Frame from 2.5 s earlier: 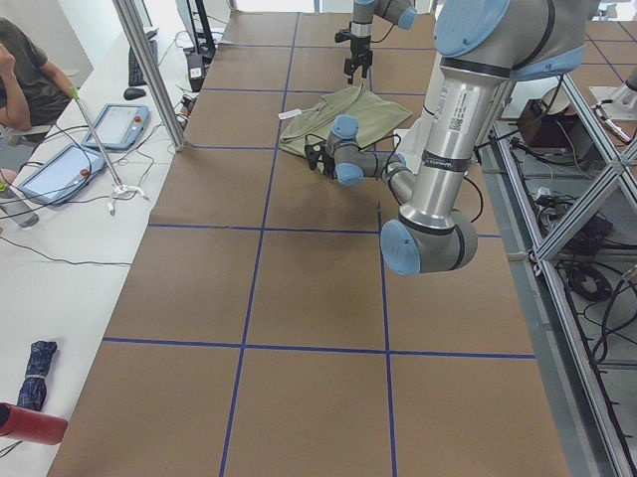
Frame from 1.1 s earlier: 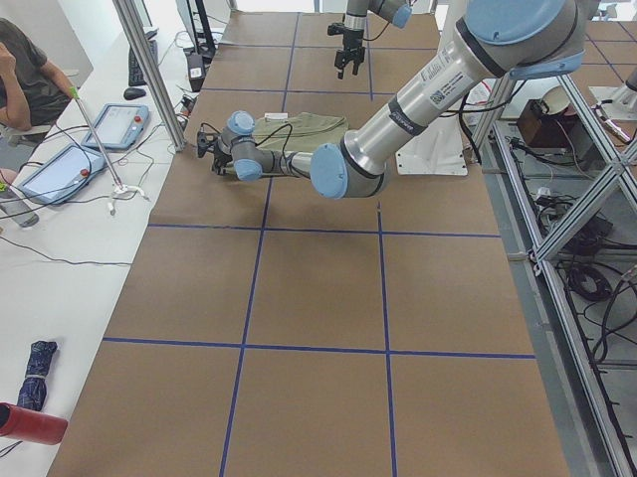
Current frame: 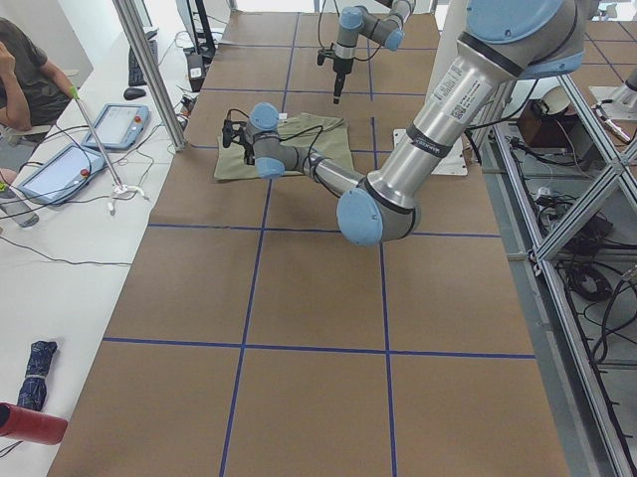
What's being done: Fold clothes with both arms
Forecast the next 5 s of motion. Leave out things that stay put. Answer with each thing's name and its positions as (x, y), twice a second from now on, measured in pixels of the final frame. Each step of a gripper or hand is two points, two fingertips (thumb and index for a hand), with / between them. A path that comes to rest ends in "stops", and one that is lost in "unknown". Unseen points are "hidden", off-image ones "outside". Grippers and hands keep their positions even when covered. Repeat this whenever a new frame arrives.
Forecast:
robot's right gripper: (336, 104)/(338, 94) (340, 119)/(333, 106) (342, 125)/(337, 118) (340, 123)/(340, 122) (337, 114)/(337, 114) (348, 117)/(348, 117) (346, 116)/(344, 112) (342, 116)/(343, 105) (336, 117)/(346, 108) (338, 122)/(348, 114) (337, 122)/(345, 115)

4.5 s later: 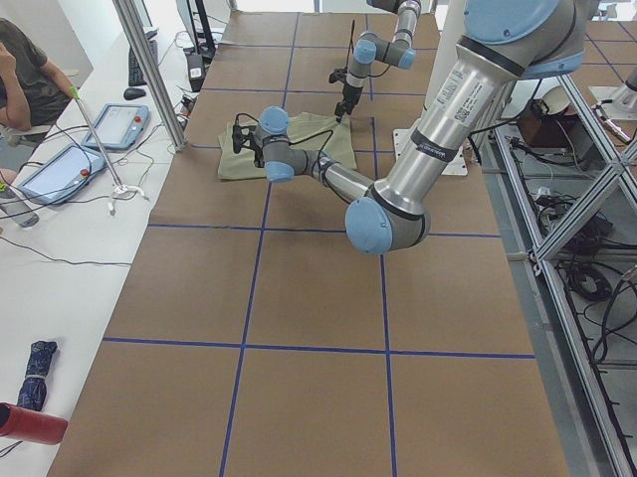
hand on the left: (2, 52)/(3, 45) (1, 49)/(2, 43) (51, 69)/(58, 76) (59, 107)/(64, 113) (58, 118)/(62, 123) stops
robot's left gripper: (256, 162)/(256, 151) (258, 162)/(257, 150) (258, 163)/(258, 151) (258, 163)/(258, 151) (258, 163)/(258, 151) (258, 163)/(258, 151) (281, 160)/(279, 148) (329, 157)/(324, 145) (350, 165)/(345, 154) (359, 172)/(354, 162) (359, 169)/(355, 163)

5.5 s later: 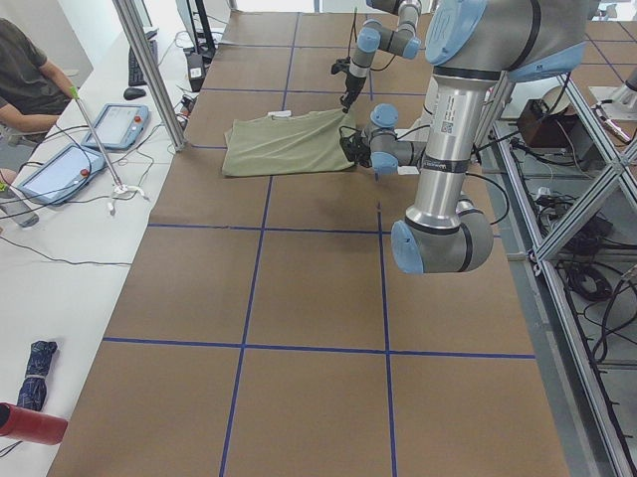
olive green shirt: (291, 144) (301, 143) (312, 142) (310, 142) (302, 142) (297, 141) stops
robot's left gripper: (356, 163)/(356, 162) (363, 163)/(363, 163) (369, 155)/(369, 155) (360, 133)/(360, 133) (317, 127)/(317, 126) (288, 135)/(287, 135) (266, 149)/(266, 149) (246, 161)/(245, 151) (248, 163)/(248, 152) (249, 195)/(253, 184) (249, 233)/(256, 222)
robot's right gripper: (346, 112)/(346, 112) (355, 114)/(356, 114) (378, 105)/(379, 105) (364, 98)/(365, 97) (328, 94)/(329, 93) (300, 102)/(300, 101) (285, 110)/(286, 109) (265, 100)/(269, 92) (260, 81)/(266, 70) (270, 51)/(272, 41) (287, 35)/(287, 26)

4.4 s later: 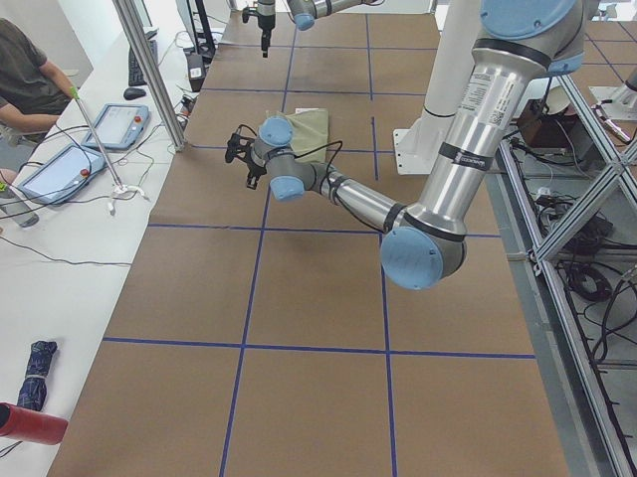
robot's left gripper: (249, 186)/(252, 175) (250, 227)/(257, 216) (246, 252)/(255, 239) (242, 294)/(252, 274) (232, 311)/(249, 280) (236, 316)/(248, 283) (235, 307)/(247, 274) (257, 301)/(268, 268) (256, 299)/(267, 267) (256, 298)/(268, 265) (258, 306)/(269, 273)
robot's right gripper: (267, 58)/(269, 48) (283, 37)/(284, 28) (293, 30)/(294, 21) (297, 21)/(299, 13) (299, 20)/(301, 11) (303, 22)/(303, 13) (304, 23)/(304, 15) (307, 22)/(307, 13) stops

